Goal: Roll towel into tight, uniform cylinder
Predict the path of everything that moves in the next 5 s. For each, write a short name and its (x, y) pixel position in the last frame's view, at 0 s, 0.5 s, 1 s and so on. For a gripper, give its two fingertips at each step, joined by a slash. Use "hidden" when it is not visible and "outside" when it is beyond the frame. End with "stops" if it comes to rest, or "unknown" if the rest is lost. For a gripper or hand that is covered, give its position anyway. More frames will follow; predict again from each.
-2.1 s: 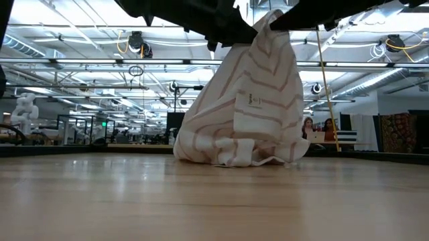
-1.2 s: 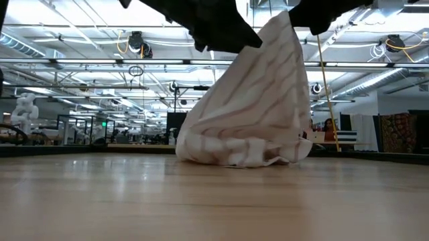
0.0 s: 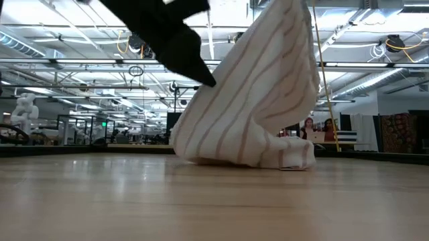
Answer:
white towel with pink stripes: (257, 98) (272, 91) (217, 61) (166, 74) (212, 107) (216, 120) (212, 121) (208, 119) (204, 124) (199, 130) (192, 135)
robot's left gripper: (208, 78)/(213, 83) (215, 88)/(215, 88) outside outside (199, 68)/(199, 68) (204, 60)/(210, 59) (240, 30)/(247, 26) (250, 40)/(254, 37) (251, 49)/(251, 49) (241, 70)/(241, 70) (223, 93)/(223, 93)
robot's right gripper: outside outside outside outside (279, 6)/(279, 6) (268, 39)/(268, 39) (262, 34)/(262, 34) (259, 31)/(259, 31) (264, 33)/(264, 33) (327, 84)/(323, 87) (345, 142)/(337, 138)

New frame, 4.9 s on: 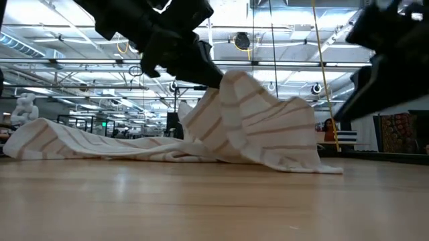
white towel with pink stripes: (193, 135) (188, 138) (189, 138) (188, 140) (191, 139) (189, 145) (191, 149) (194, 150) stops
robot's left gripper: (229, 85)/(229, 85) (221, 95)/(220, 95) (220, 95)/(220, 95) (219, 96)/(219, 97) (213, 104)/(212, 104) (206, 97)/(201, 101) (187, 83)/(176, 85) (177, 108)/(167, 108) (175, 124)/(170, 131) (165, 121)/(164, 137) (174, 139)/(166, 151)
robot's right gripper: (341, 122)/(335, 122) (321, 160)/(318, 153) (312, 158)/(312, 157) (329, 151)/(329, 151) (347, 156)/(347, 156) (353, 158)/(353, 158) (357, 160)/(357, 160) (366, 162)/(366, 162) stops

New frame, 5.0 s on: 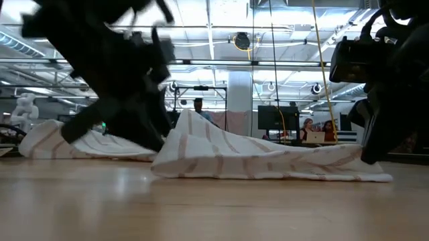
white towel with pink stripes: (194, 150) (212, 151) (214, 151) (214, 151) (214, 150) (212, 148) (205, 150) (206, 149) (205, 148) (202, 143) (200, 146)
robot's left gripper: (174, 139)/(166, 151) (176, 133)/(173, 140) (170, 112)/(165, 109) (167, 125)/(160, 129) (170, 148)/(169, 154) (166, 129)/(166, 130) (164, 134)/(164, 134) (168, 127)/(168, 127) (167, 120)/(167, 120) (154, 100)/(155, 100) (137, 107)/(138, 107)
robot's right gripper: (365, 162)/(365, 162) (367, 163)/(367, 163) (359, 154)/(359, 154) (359, 154)/(359, 154) (354, 152)/(354, 152) (357, 148)/(357, 148) (385, 129)/(370, 138) (367, 143)/(357, 145) (357, 189)/(357, 189) (363, 194)/(363, 194) (365, 195)/(364, 195)

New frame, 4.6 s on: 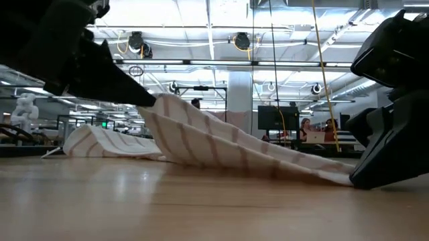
white towel with pink stripes: (202, 141) (199, 147) (196, 153) stops
robot's left gripper: (151, 101)/(152, 101) (138, 107)/(139, 106) (133, 116)/(130, 120) (143, 154)/(132, 164) (141, 141)/(127, 149) (131, 155)/(125, 158) (145, 136)/(127, 146) (143, 156)/(132, 165) (143, 157)/(143, 158) (145, 156)/(144, 156) (139, 147)/(139, 147)
robot's right gripper: (363, 194)/(363, 194) (360, 190)/(360, 190) (334, 151)/(334, 151) (327, 150)/(327, 150) (325, 145)/(325, 145) (313, 144)/(313, 144) (317, 157)/(317, 157) (317, 166)/(317, 166) (312, 167)/(312, 167) (322, 182)/(322, 182) (326, 188)/(326, 188)

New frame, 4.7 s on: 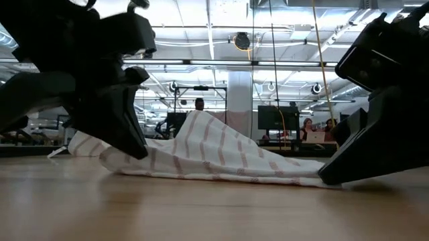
robot's left gripper: (144, 153)/(143, 153) (132, 149)/(132, 149) (122, 151)/(121, 152) (120, 151)/(119, 151) (124, 148)/(124, 148) (126, 146)/(126, 147) (129, 145)/(129, 145) (127, 139)/(127, 140) (121, 139)/(120, 139) (123, 136)/(123, 136) (125, 134)/(124, 135)
robot's right gripper: (325, 186)/(325, 186) (327, 189)/(327, 189) (328, 190)/(328, 190) (332, 181)/(332, 181) (349, 141)/(349, 141) (339, 170)/(339, 170) (340, 182)/(340, 182) (342, 186)/(342, 186) (343, 187)/(343, 187) (344, 145)/(340, 145) (373, 138)/(344, 134)

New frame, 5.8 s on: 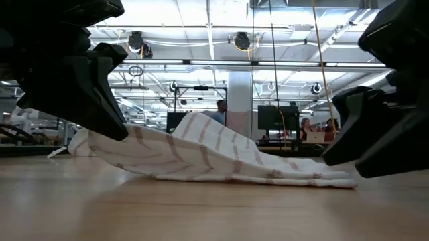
white towel with pink stripes: (192, 151) (188, 151) (192, 153) (202, 150) (210, 142) (210, 142) (212, 143) stops
robot's left gripper: (125, 134)/(124, 134) (125, 134)/(124, 134) (126, 125)/(118, 131) (231, 28)/(239, 16) (269, 102)/(295, 112) (279, 127)/(281, 128) (290, 135)/(291, 135) (295, 138)/(296, 138) (296, 138)/(296, 138) (298, 135)/(298, 135) (296, 146)/(298, 146)
robot's right gripper: (355, 172)/(324, 162) (333, 199)/(324, 194) (336, 185)/(335, 185) (308, 131)/(307, 132) (295, 100)/(295, 101) (296, 102)/(295, 103) (351, 113)/(331, 112) (330, 106)/(320, 102) (324, 118)/(313, 112) (312, 123)/(310, 121) (311, 120)/(311, 120)

